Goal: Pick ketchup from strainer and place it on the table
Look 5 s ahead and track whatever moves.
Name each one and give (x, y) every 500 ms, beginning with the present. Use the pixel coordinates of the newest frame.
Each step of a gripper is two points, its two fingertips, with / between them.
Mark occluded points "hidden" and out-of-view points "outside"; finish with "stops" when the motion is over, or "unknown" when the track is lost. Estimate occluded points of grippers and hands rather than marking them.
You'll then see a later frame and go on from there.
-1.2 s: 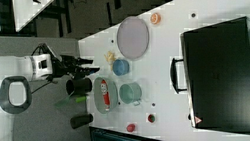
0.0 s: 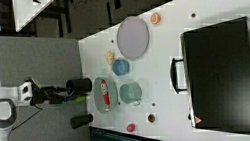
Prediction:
red ketchup bottle: (105, 94) (105, 94) (105, 94) (105, 94) (105, 94) (102, 94) (94, 93) (87, 92) (102, 78) (118, 64) (134, 53)
black robot gripper: (70, 90)/(76, 97) (70, 94)/(76, 99) (82, 96)/(87, 99) (95, 96)/(100, 98) (101, 95)/(106, 96) (100, 94)/(105, 95) (93, 93)/(99, 94) (86, 93)/(92, 94) (102, 81)/(108, 81) (119, 68)/(125, 68) (136, 57)/(142, 57)

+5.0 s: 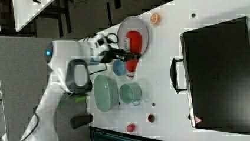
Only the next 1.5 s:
red ketchup bottle: (133, 51) (146, 69) (147, 72) (148, 75)
black robot gripper: (135, 56)/(141, 56) (147, 72)/(153, 72) (146, 72)/(151, 72) (144, 72)/(149, 72)

